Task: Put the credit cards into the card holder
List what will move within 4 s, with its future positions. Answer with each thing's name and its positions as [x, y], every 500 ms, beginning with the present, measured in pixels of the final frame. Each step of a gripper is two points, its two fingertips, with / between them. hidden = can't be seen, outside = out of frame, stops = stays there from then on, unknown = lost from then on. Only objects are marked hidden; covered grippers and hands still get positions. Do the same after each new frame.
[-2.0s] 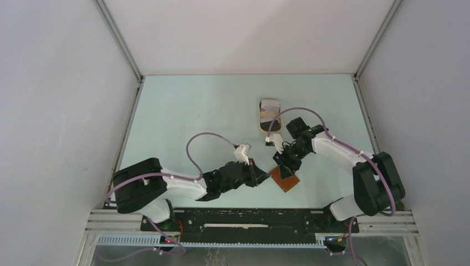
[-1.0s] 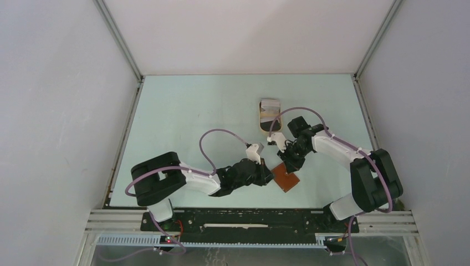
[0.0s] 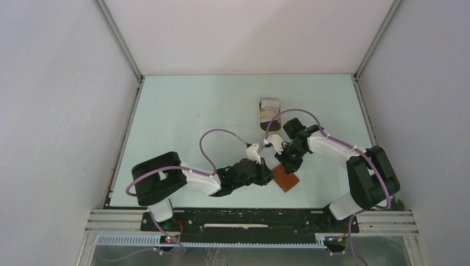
robot's left gripper: [275, 175]/[275, 175] [273, 176]/[273, 176] [266, 169]/[267, 170] [218, 124]/[236, 130] [181, 125]/[201, 129] [176, 132]/[196, 136] [175, 133]/[195, 137] stops
robot's right gripper: [287, 173]/[287, 173] [286, 173]/[286, 173] [286, 166]/[289, 161] [311, 136]/[329, 120] [310, 128]/[330, 116] stops

